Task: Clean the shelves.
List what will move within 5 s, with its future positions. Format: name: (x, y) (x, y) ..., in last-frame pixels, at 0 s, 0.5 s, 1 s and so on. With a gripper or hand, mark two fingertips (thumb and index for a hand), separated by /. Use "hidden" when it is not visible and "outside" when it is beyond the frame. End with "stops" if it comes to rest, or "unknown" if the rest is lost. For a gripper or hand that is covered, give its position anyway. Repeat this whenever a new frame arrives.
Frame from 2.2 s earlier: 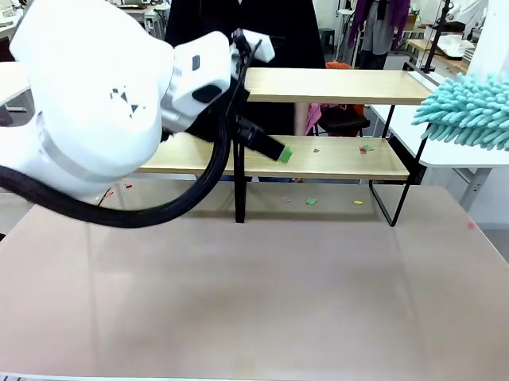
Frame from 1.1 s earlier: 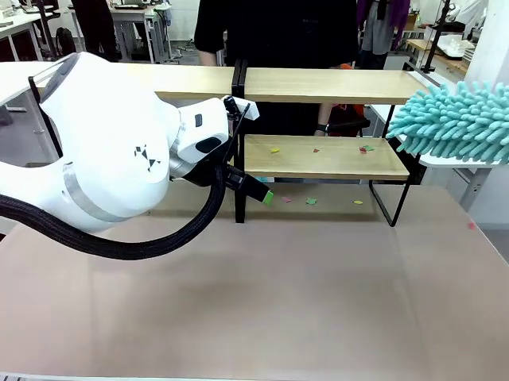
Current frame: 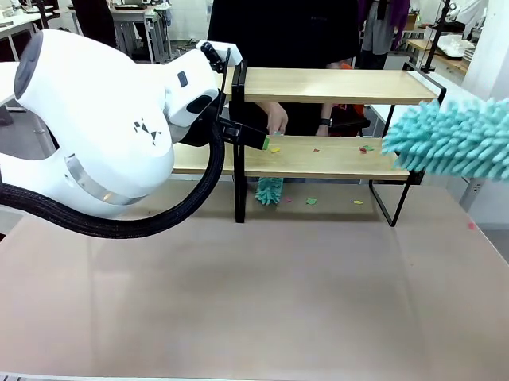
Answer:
turquoise microfiber duster: (484, 142) (467, 167) (446, 185) (407, 171) (378, 160) (352, 157) (324, 158) (319, 163) (358, 160) (406, 162) (371, 165)
turquoise microfiber duster: (271, 168) (319, 167) (356, 166) (347, 162) (313, 158) (272, 159) (239, 162) (225, 164) hidden hidden (228, 168)
pink paper scrap: (286, 199) hidden hidden hidden hidden hidden hidden hidden hidden hidden (391, 208)
green paper scrap: (311, 201) hidden hidden (379, 199) (379, 199) hidden hidden hidden (379, 199) stops
yellow paper scrap: (358, 202) hidden hidden (440, 194) hidden hidden (440, 194) (440, 194) (440, 194) hidden (440, 194)
hand on the left: (282, 133)/(274, 136) (310, 133)/(304, 138) (331, 132)/(326, 139) (323, 124)/(317, 133) (288, 125)/(281, 132) outside outside outside outside outside outside
robot's right gripper: outside outside outside (435, 189)/(432, 187) (409, 181)/(406, 179) (365, 174)/(361, 171) (332, 179)/(329, 177) (336, 191)/(332, 190) (380, 184)/(375, 183) (432, 187)/(426, 186) (385, 187)/(381, 185)

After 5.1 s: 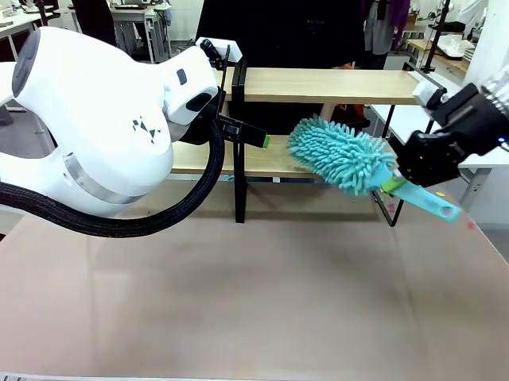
turquoise microfiber duster: (364, 166) (448, 200) (480, 228) (483, 234) (482, 235) (482, 235) (463, 239) (445, 243) (429, 258) (415, 280) (409, 304)
turquoise microfiber duster: (228, 168) (240, 170) (245, 170) stops
robot's left gripper: (264, 141)/(229, 131) (264, 141)/(229, 130) (264, 141)/(230, 130) (260, 137)/(230, 123) (132, 156)/(123, 158) (10, 160)/(7, 177) (8, 163)/(4, 180) stops
robot's right gripper: (387, 193)/(384, 190) outside outside outside outside outside outside outside (495, 269)/(497, 267) (503, 265)/(501, 260) (496, 211)/(485, 202)

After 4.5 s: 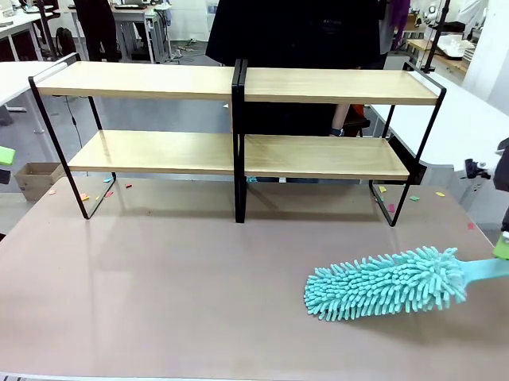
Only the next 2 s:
turquoise microfiber duster: (415, 280) (409, 304) stops
robot's right gripper: (503, 265)/(501, 260) (496, 211)/(485, 202) outside outside outside

